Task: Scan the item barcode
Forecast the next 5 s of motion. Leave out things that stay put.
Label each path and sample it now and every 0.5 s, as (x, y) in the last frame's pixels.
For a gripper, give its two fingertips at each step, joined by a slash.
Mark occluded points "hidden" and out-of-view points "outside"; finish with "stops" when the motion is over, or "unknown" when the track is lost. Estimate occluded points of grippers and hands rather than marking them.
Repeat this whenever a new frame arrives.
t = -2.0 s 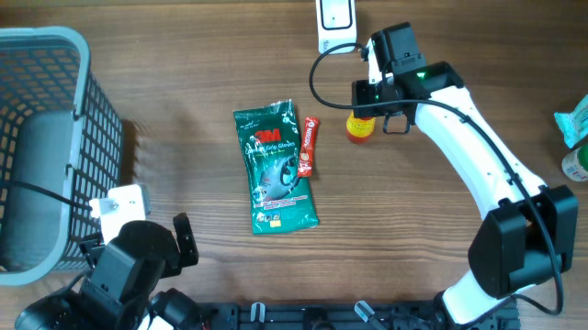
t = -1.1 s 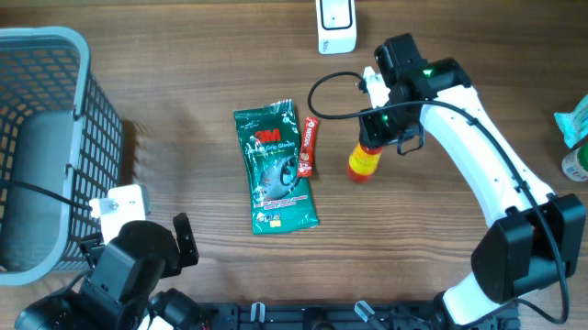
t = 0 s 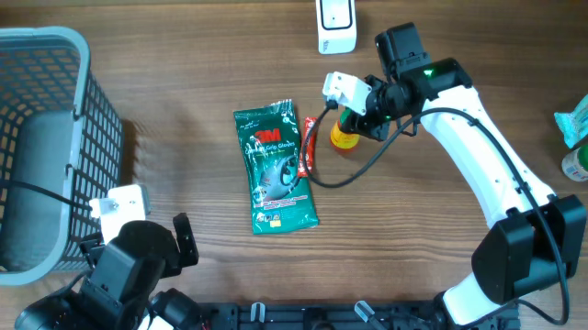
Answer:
red and yellow sauce bottle with green cap: (345, 134) (343, 156) (315, 183) (308, 193) (308, 193) (308, 195) (321, 195) (330, 197) (332, 198) (330, 200) (327, 207)
green 3M gloves packet: (276, 168) (276, 168) (276, 168) (274, 169) (274, 169) (274, 169) (265, 179) stops
robot's right gripper: (343, 128)/(346, 112) (345, 157)/(340, 137) (350, 171)/(338, 141) (307, 93)/(341, 80) (286, 177)/(320, 207) (286, 191)/(309, 216) (305, 206)/(324, 200) (303, 182)/(336, 165) (298, 184)/(335, 166) (306, 179)/(331, 172) (293, 179)/(311, 177)

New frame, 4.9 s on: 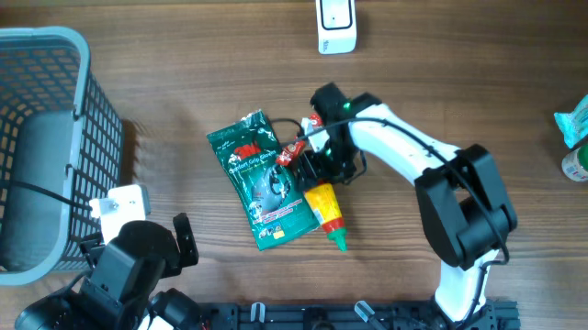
red and yellow sauce bottle with green cap: (324, 206) (335, 211) (343, 199) (348, 129) (356, 44) (390, 8) (428, 13) hidden hidden hidden hidden
robot's right gripper: (297, 188)/(318, 183) (306, 188)/(316, 181) (311, 195)/(323, 189) (328, 80)/(355, 72) (329, 15)/(355, 1) outside (535, 24)/(565, 19) outside outside outside/(457, 30) (283, 147)/(316, 158)

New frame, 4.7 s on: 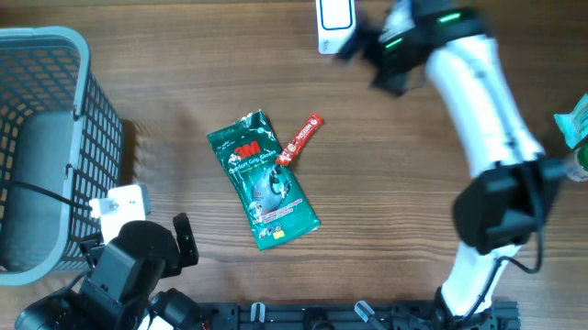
red Nescafe stick sachet: (300, 139) (300, 139) (300, 141) (301, 147) (320, 182) (323, 203) (329, 203) (318, 179) (270, 172) (273, 175) (277, 178)
robot's right gripper: (329, 65)/(365, 87) (277, 155)/(310, 165) (278, 150)/(298, 168) (289, 165)/(289, 165) (315, 175)/(316, 175) (315, 209)/(315, 209) (330, 211)/(330, 211) (302, 171)/(308, 175) (269, 195)/(286, 193) (265, 163)/(281, 160) (272, 152)/(287, 151)

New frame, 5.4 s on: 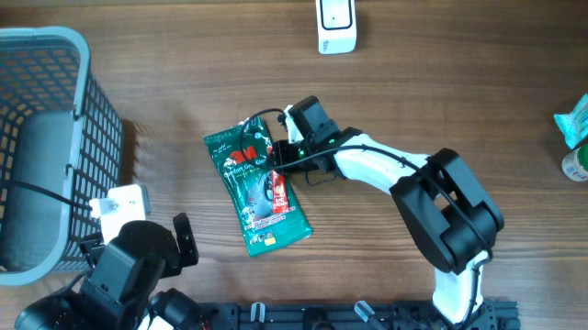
red Nescafe stick sachet: (278, 180) (318, 190) (341, 206) (340, 217) (337, 211) (335, 210) (329, 195) (326, 144) (342, 58) (346, 8) (398, 27)
green 3M gloves packet: (258, 186) (278, 183) (289, 181) stops
robot's right gripper: (268, 163)/(278, 162) (315, 164)/(317, 165) (351, 211)/(353, 212) (344, 223)/(346, 225) (351, 226)/(352, 229) (351, 227)/(353, 230) (341, 203)/(343, 205) (336, 143)/(338, 146) (374, 44)/(374, 46) outside/(375, 1) (418, 16)/(419, 19)

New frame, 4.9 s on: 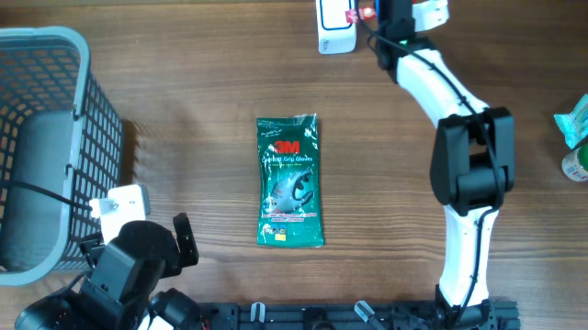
red Nescafe stick sachet: (368, 13) (514, 82) (526, 91) (537, 99) (541, 102) stops
green 3M gloves packet: (289, 181) (289, 181) (289, 181) (289, 181) (289, 181) (282, 184) (287, 182) (304, 174) (320, 166) (327, 161) (328, 156)
robot's left gripper: (123, 228)/(183, 218) (123, 228)/(183, 218) (123, 228)/(183, 218) (123, 228)/(183, 218) (123, 228)/(183, 218) (123, 228)/(183, 218) (123, 228)/(183, 218) (123, 228)/(183, 218) (139, 181)/(196, 166) (183, 178)/(220, 148) (288, 149)/(294, 113)
robot's right gripper: (402, 5)/(402, 7) (549, 84)/(549, 87) (567, 63)/(580, 104) (348, 69)/(384, 91) (249, 178)/(291, 173) (271, 182)/(273, 181) (279, 173)/(280, 173) (306, 218)/(307, 218) (311, 185)/(312, 186) (319, 155)/(319, 155) (319, 154)/(319, 155)

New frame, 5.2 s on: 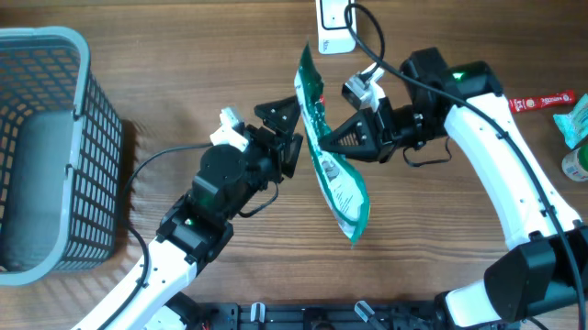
green 3M gloves packet: (330, 146) (326, 128) (302, 102) (302, 100) (302, 97) (302, 93) (306, 96) (321, 113) (291, 165) stops
robot's left gripper: (299, 132)/(300, 98) (300, 118)/(296, 85) (287, 96)/(271, 66) (273, 79)/(248, 54) (291, 88)/(270, 58) (287, 71)/(258, 47) (278, 62)/(267, 54) (290, 67)/(285, 62) (279, 85)/(279, 84) (254, 179)/(276, 150) (226, 186)/(256, 161)
robot's right gripper: (323, 146)/(322, 146) (319, 121)/(319, 122) (293, 100)/(293, 101) (293, 94)/(293, 95) (293, 86)/(293, 87) (293, 85)/(294, 87) (298, 83)/(298, 84) (332, 65)/(320, 68) (332, 110)/(360, 117) (335, 118)/(372, 135) (296, 164)/(323, 178)

